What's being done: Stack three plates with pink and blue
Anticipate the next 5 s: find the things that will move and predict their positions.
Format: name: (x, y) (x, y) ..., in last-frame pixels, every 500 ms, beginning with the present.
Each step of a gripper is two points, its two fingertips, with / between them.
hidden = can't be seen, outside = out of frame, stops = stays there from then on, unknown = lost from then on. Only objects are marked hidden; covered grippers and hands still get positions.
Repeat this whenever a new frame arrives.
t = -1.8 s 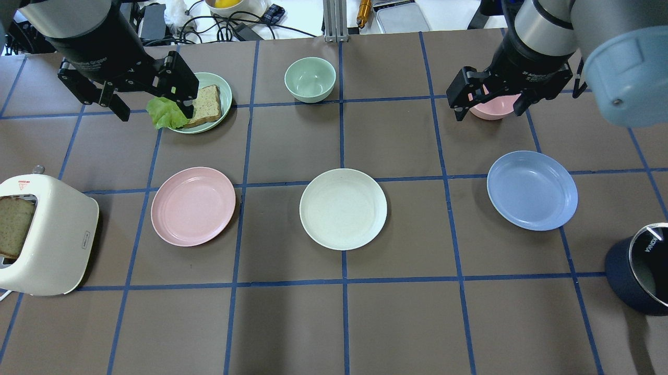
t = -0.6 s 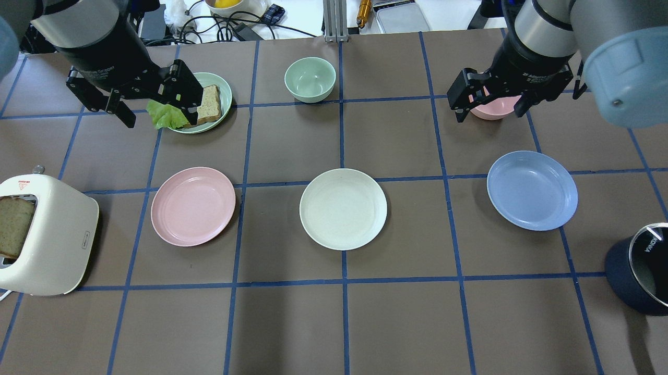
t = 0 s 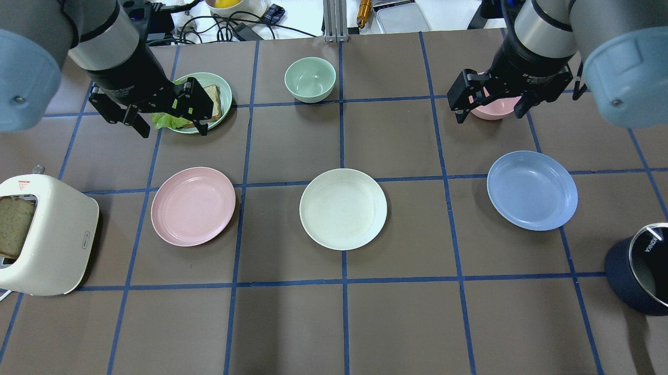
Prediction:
robot's left gripper: (150, 133)/(204, 131) (164, 148)/(213, 147) (172, 159)/(218, 158) (175, 163)/(220, 162) (180, 170)/(223, 168) (195, 183)/(235, 182) (207, 197)/(243, 196) (221, 207)/(249, 207) (230, 209)/(246, 209) (228, 206)/(241, 207) (228, 206)/(237, 207)
robot's right gripper: (460, 118)/(514, 114) (460, 119)/(514, 115) (460, 119)/(514, 115) (463, 124)/(516, 120) (466, 126)/(518, 122) (479, 128)/(531, 125) (522, 156)/(567, 154) (554, 173)/(592, 168) (562, 185)/(596, 182) (563, 187)/(591, 185) (567, 193)/(574, 193)

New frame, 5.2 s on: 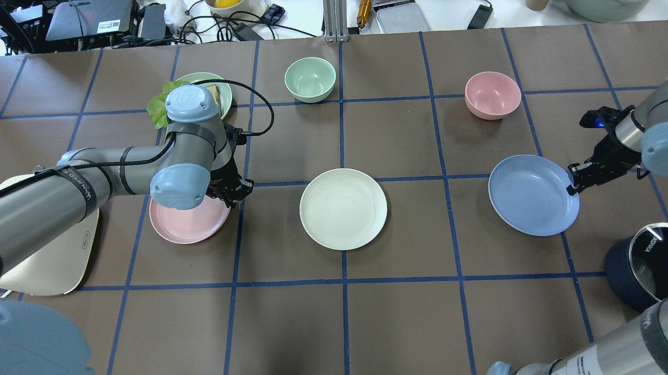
pink plate: (190, 205) (195, 192) (209, 172) (227, 164) (279, 154) (302, 172) (326, 191) (338, 202) (340, 206) stops
blue plate: (533, 195) (545, 175) (545, 165) (544, 164) (541, 164) stops
robot's left gripper: (230, 205)/(234, 205) (232, 195)/(234, 196) (251, 176)/(253, 177) (290, 164)/(291, 165) (333, 170)/(335, 171) (361, 194)/(362, 194) (377, 201)/(379, 201) (378, 212)/(380, 212) stops
robot's right gripper: (571, 192)/(573, 192) (585, 170)/(588, 170) (587, 157)/(589, 157) (585, 156)/(587, 156) stops

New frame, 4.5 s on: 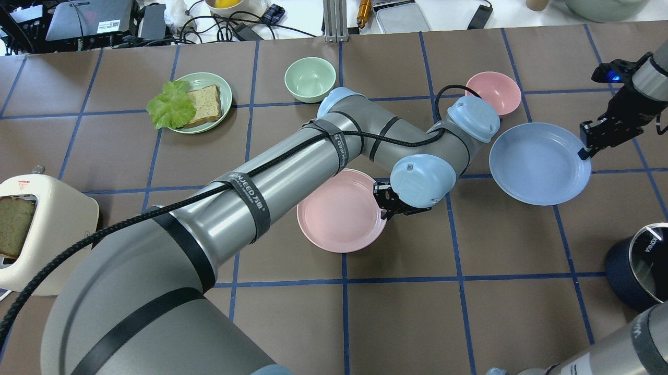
blue plate: (541, 164) (538, 164) (536, 165) (534, 166) (533, 166) (529, 166) (508, 160) (478, 162) (446, 169) (414, 176) (367, 182)
robot's left gripper: (383, 215)/(385, 216) (382, 214)/(384, 214) (384, 210)/(386, 210) (383, 210)/(385, 211) (374, 204)/(398, 210) (358, 177)/(398, 186) (307, 127)/(352, 137) (249, 92)/(297, 104) (207, 72)/(257, 82) (184, 68)/(236, 77) (172, 68)/(226, 74)
robot's right gripper: (582, 157)/(584, 157) (582, 157)/(584, 157) (579, 158)/(581, 158) (576, 159)/(578, 159) (576, 159)/(577, 159) (570, 159)/(571, 159) (549, 155)/(551, 155) (526, 154)/(528, 154) (497, 170)/(499, 171) (459, 178)/(462, 179) (409, 183)/(411, 184)

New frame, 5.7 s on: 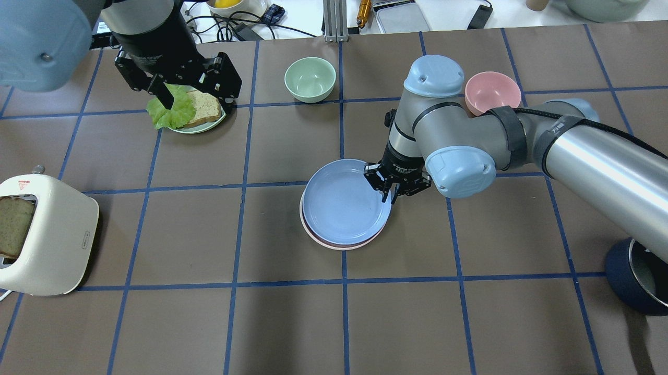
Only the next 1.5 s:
robot's left gripper: (174, 106)/(228, 110) (164, 109)/(218, 115) stops
robot's right gripper: (386, 200)/(391, 201) (386, 175)/(416, 179) (427, 144)/(466, 143) (446, 115)/(502, 111)

